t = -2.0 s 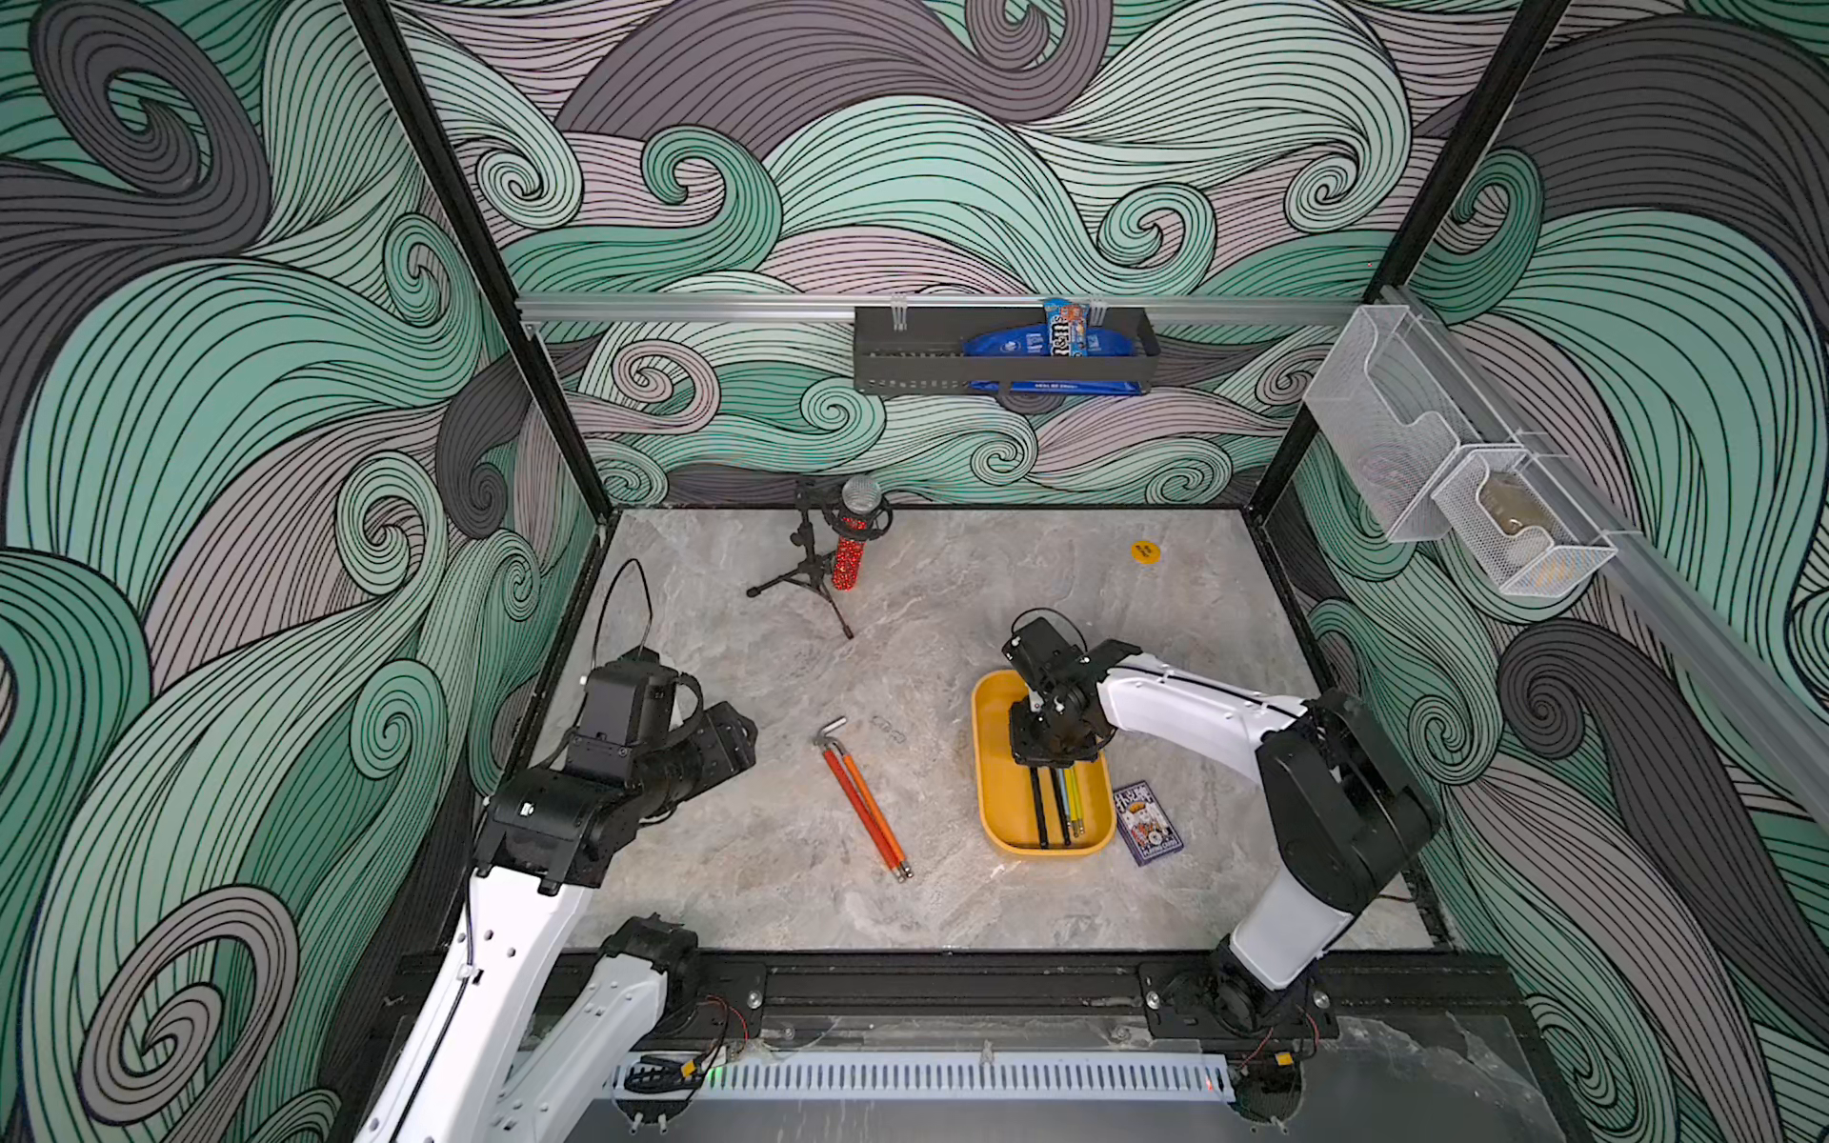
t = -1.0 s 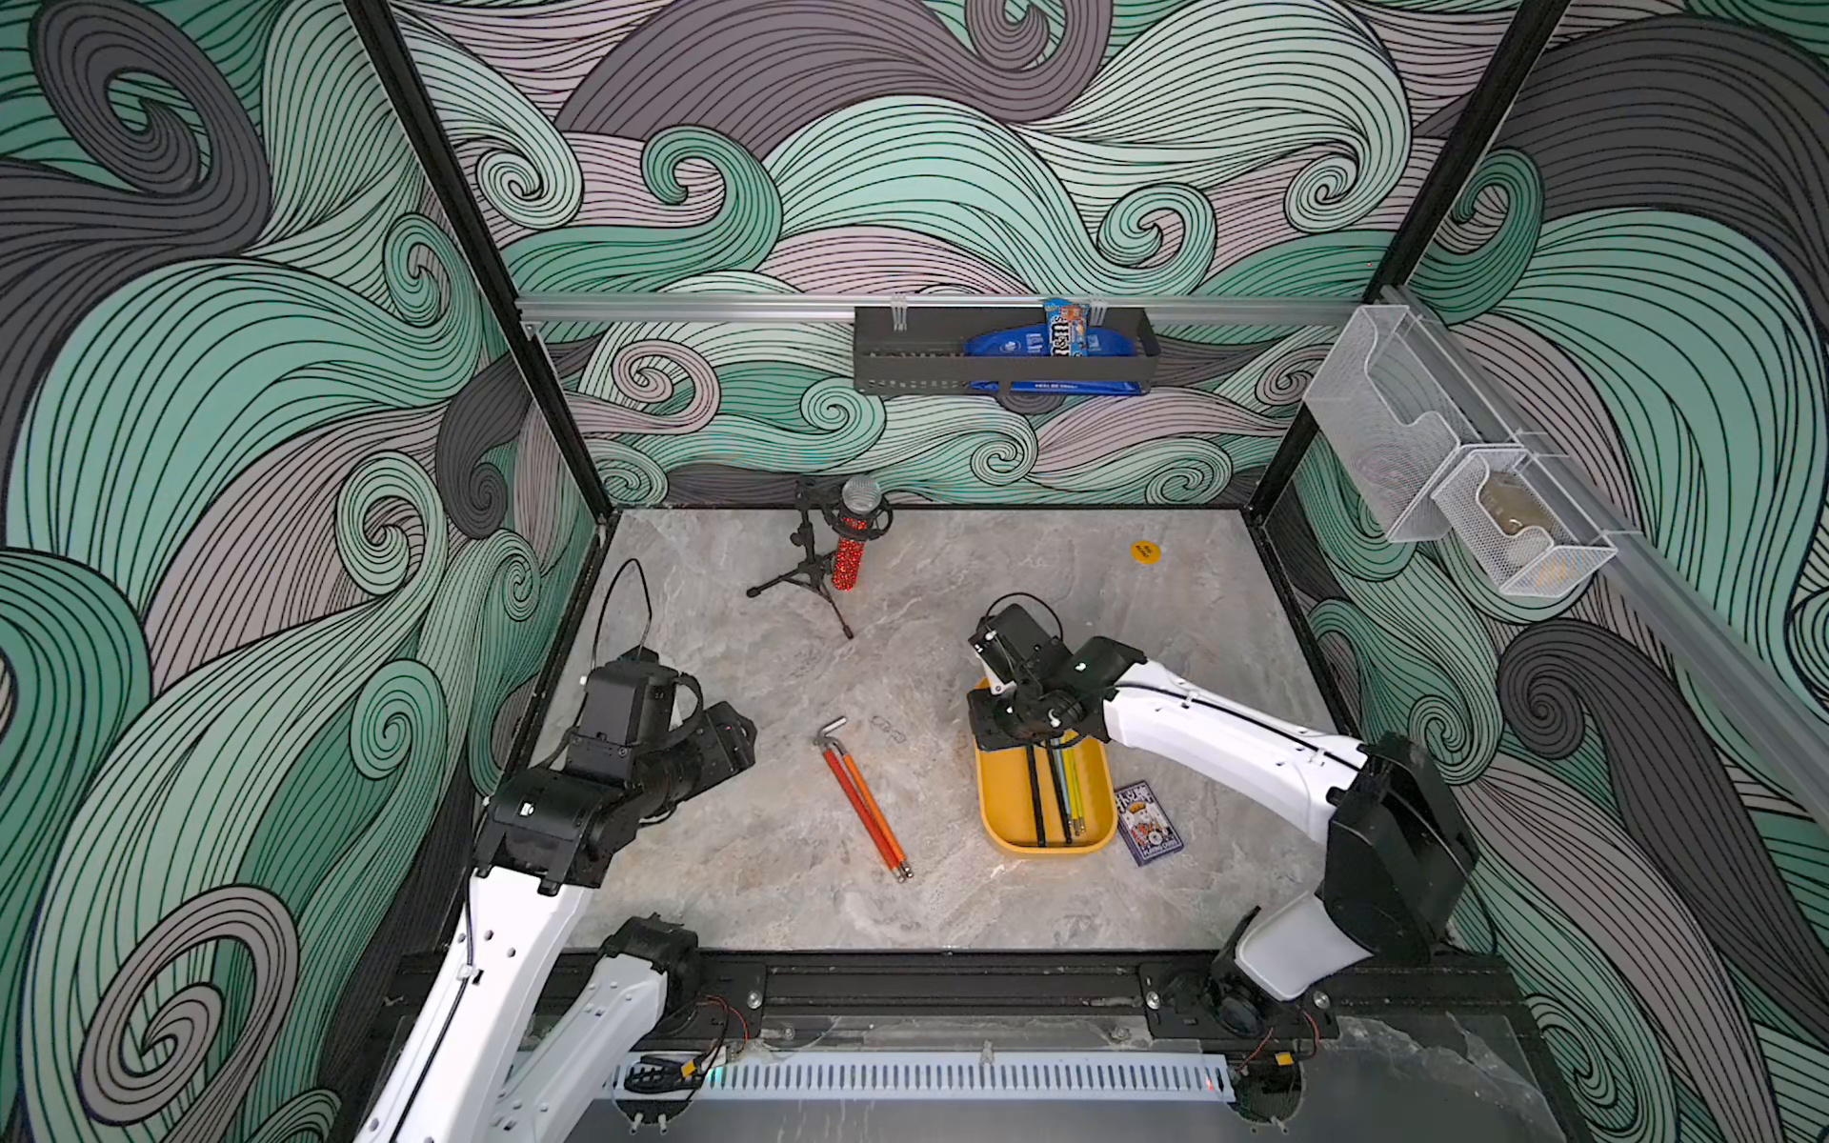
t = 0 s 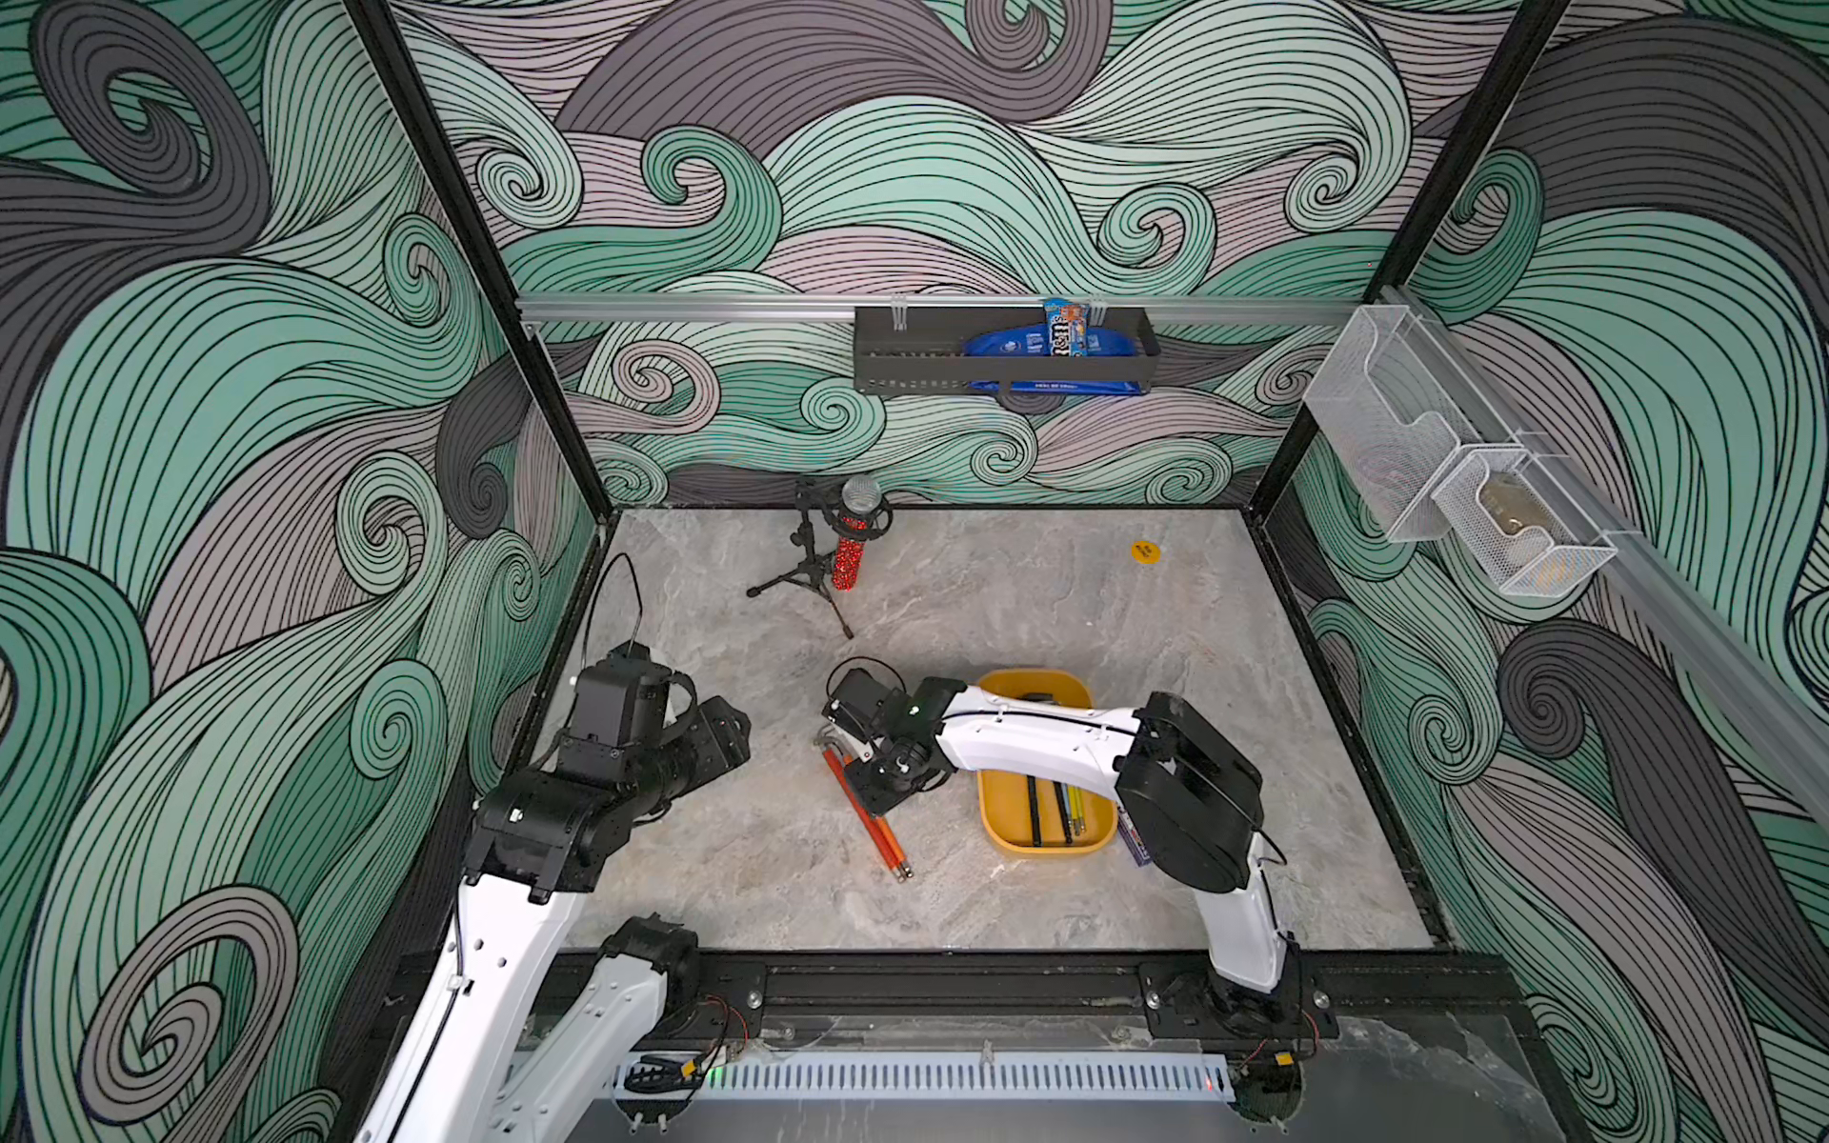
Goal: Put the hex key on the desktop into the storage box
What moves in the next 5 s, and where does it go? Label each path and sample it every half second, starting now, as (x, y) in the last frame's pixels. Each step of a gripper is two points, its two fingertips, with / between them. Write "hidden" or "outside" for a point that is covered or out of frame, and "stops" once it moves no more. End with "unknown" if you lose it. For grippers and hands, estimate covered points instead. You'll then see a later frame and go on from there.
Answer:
orange hex key: (872, 803) (874, 803) (886, 797) (895, 787) (916, 766) (980, 729) (1050, 767) stops
robot's left gripper: (692, 750)/(746, 722) (691, 750)/(745, 722) (691, 750)/(745, 722) (691, 750)/(745, 721) (692, 749)/(746, 720) (693, 747)/(747, 719) (695, 746)/(748, 718) (698, 749)/(751, 721) (699, 750)/(752, 722) (702, 749)/(753, 724) (735, 754)/(776, 744)
robot's right gripper: (867, 799)/(881, 790) (865, 789)/(879, 780) (876, 782)/(888, 775) (880, 775)/(886, 772) (893, 734)/(899, 732) (969, 688)/(977, 688) (1039, 737)/(1046, 738) (1050, 746)/(1057, 746) (1044, 744)/(1051, 744) (1025, 731)/(1048, 731) (925, 759)/(953, 748)

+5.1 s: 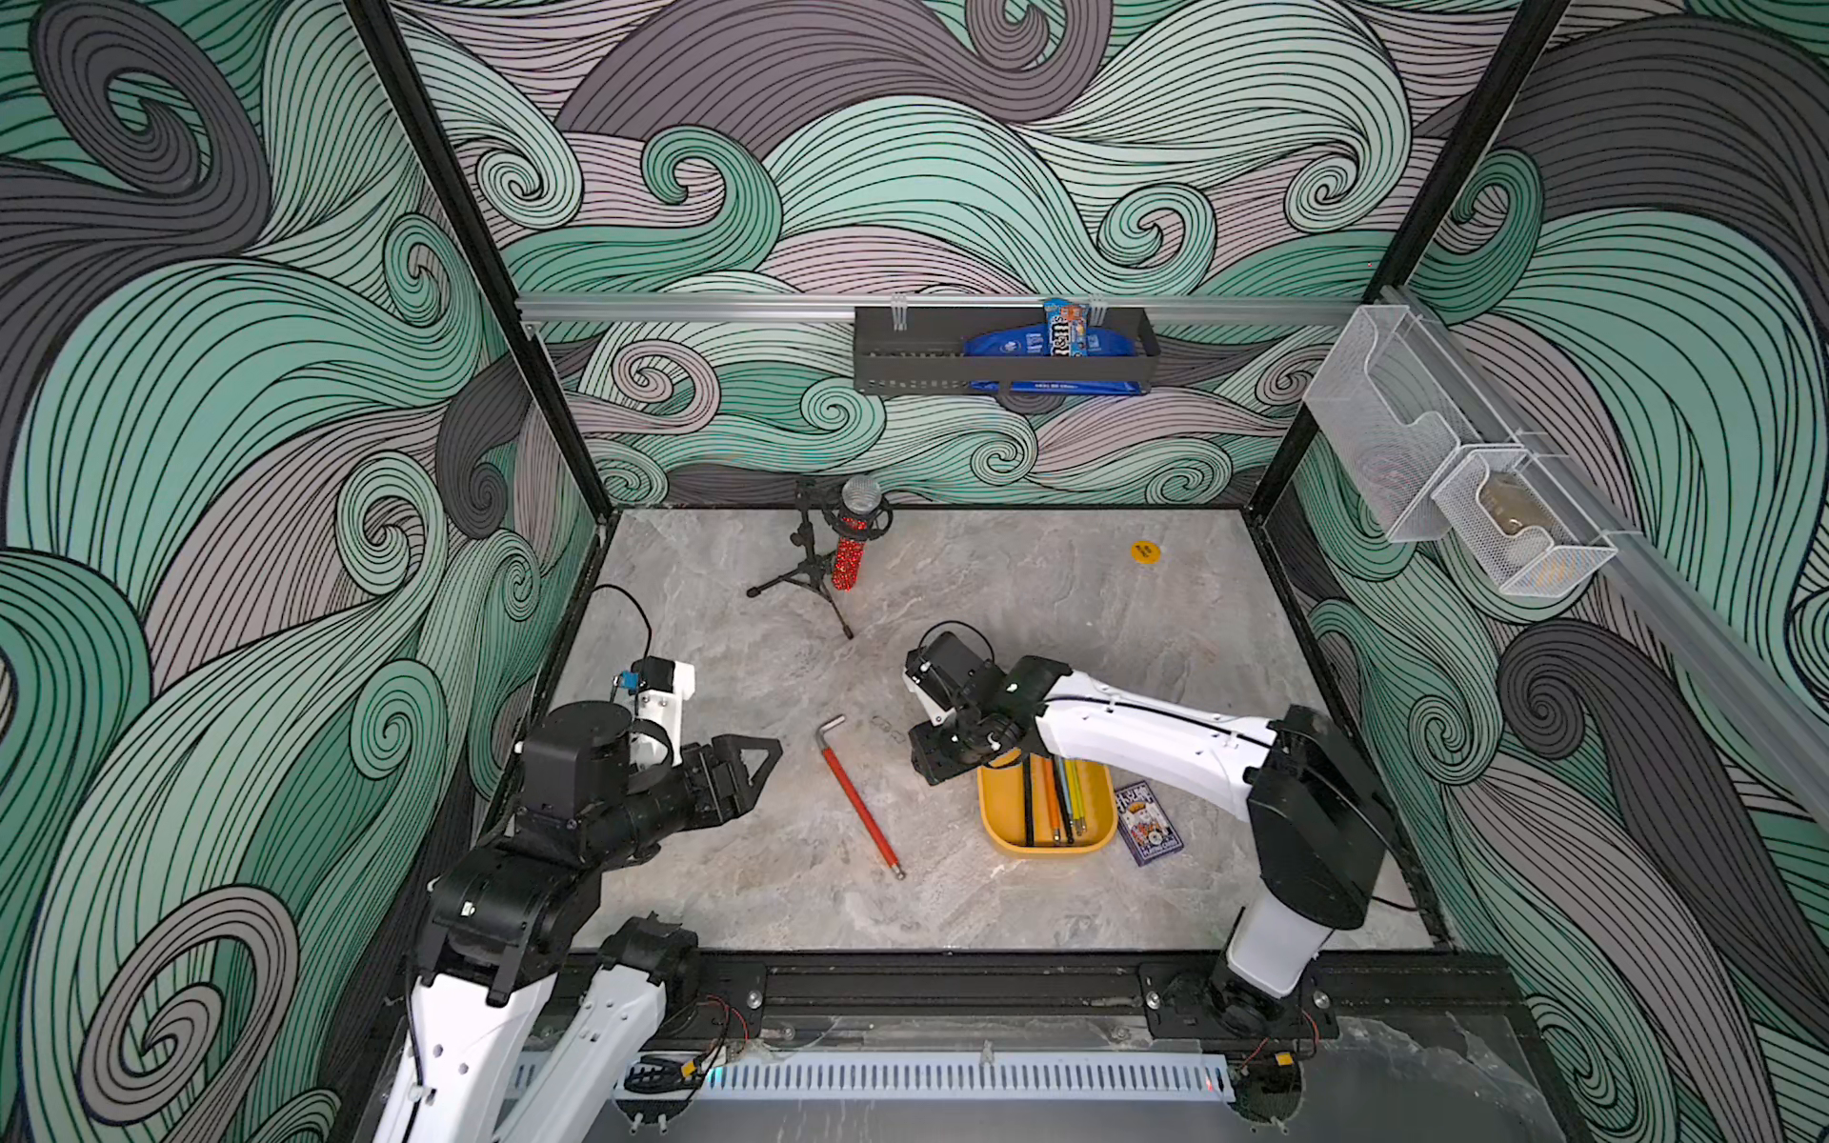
red hex key: (857, 797) (857, 797) (860, 796) (869, 791) (875, 780) (907, 751) (1012, 776) (1048, 773) (1042, 765) stops
robot's left gripper: (739, 756)/(779, 748) (742, 770)/(777, 774) (738, 789)/(774, 796) (732, 808)/(768, 816) (732, 808)/(769, 816) (735, 803)/(772, 810) (745, 782)/(781, 790) (747, 775)/(782, 781) (748, 771)/(783, 776) (749, 769)/(784, 774) (752, 760)/(790, 760)
robot's right gripper: (914, 766)/(943, 754) (858, 814)/(890, 795) (842, 794)/(870, 777) (856, 782)/(863, 779) (862, 772)/(869, 769) (893, 711)/(900, 709) (1020, 742)/(1028, 742) (1034, 752)/(1042, 752) (1030, 742)/(1037, 741) (1026, 745)/(1034, 745) (1006, 699)/(1053, 702)

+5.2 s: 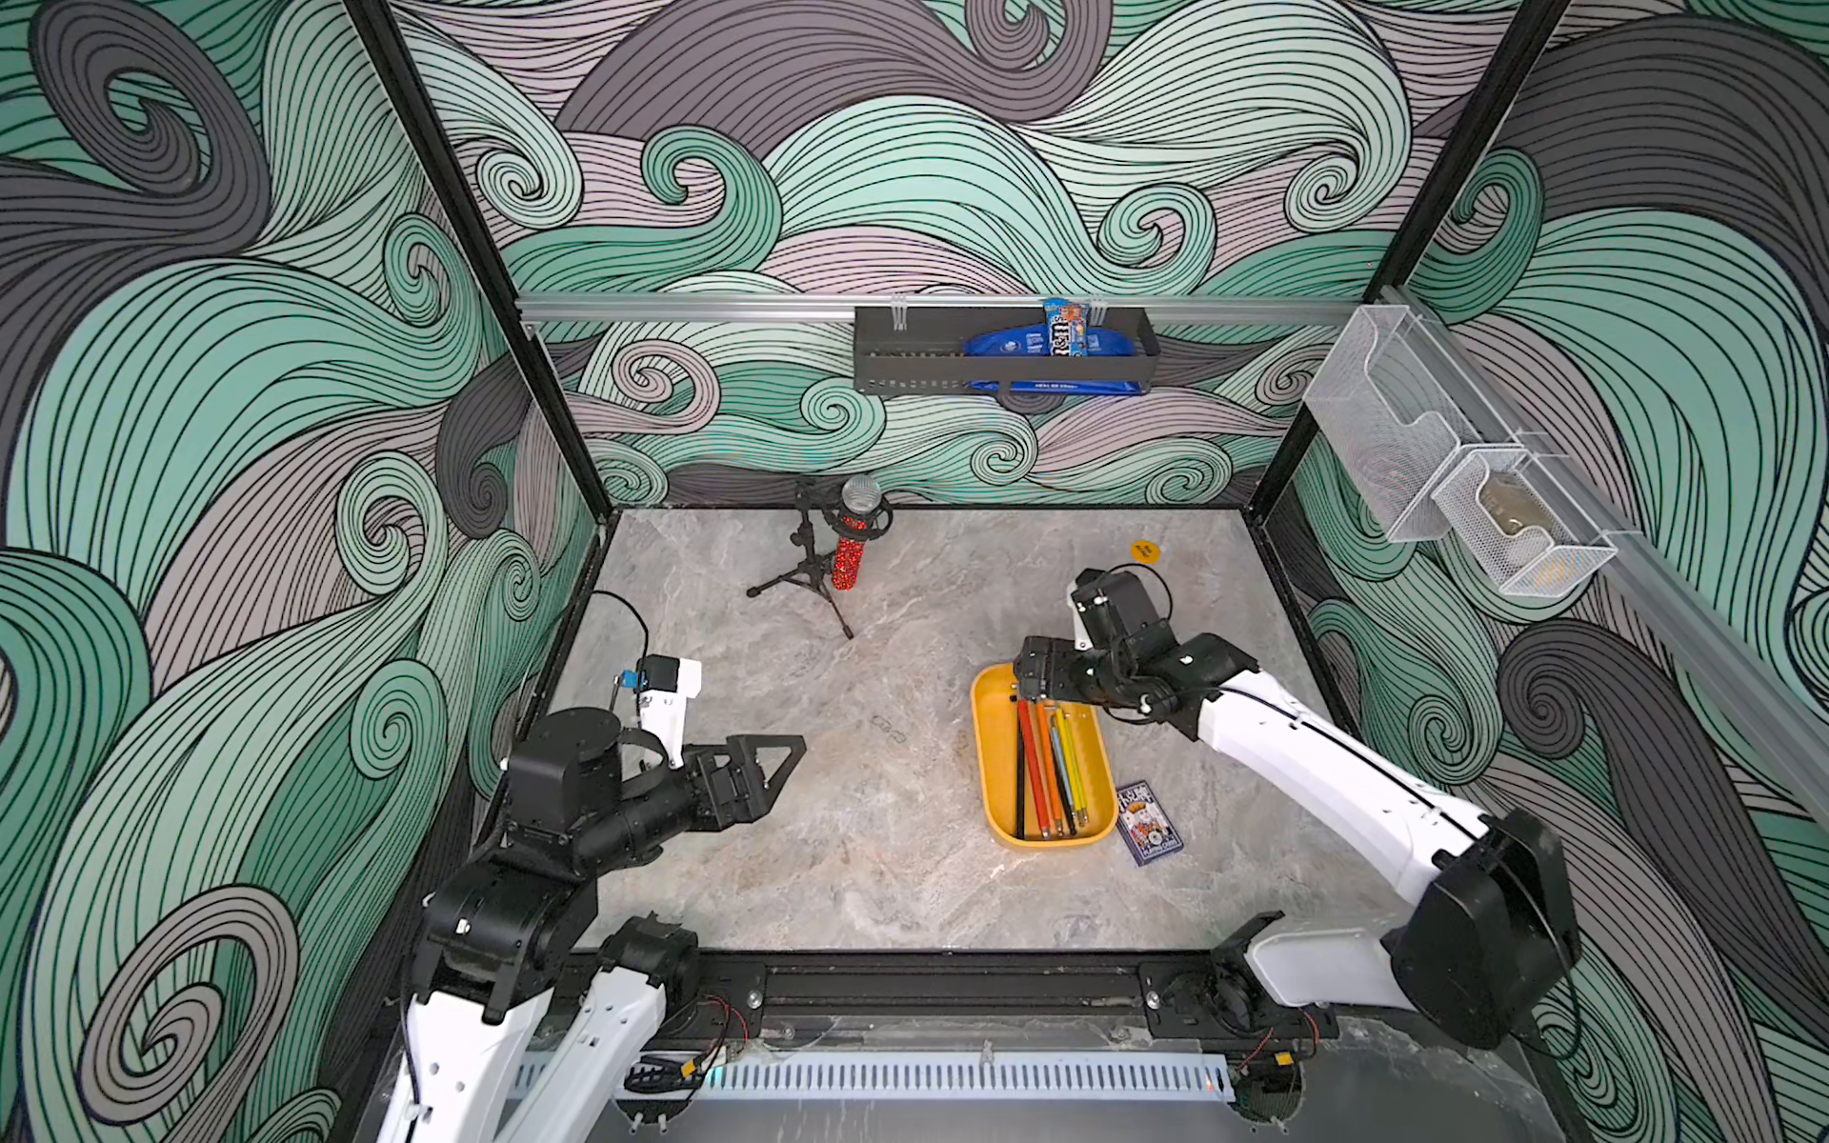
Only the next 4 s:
robot's left gripper: (746, 751)/(802, 743) (705, 715)/(773, 686) (695, 694)/(765, 670) (692, 682)/(764, 670) (660, 707)/(737, 698) (661, 684)/(737, 673) (668, 667)/(741, 655) stops
robot's right gripper: (1017, 666)/(1085, 675) (1141, 626)/(1221, 641) (1204, 656)/(1289, 675) (1166, 669)/(1245, 678) (1175, 645)/(1252, 657) stops

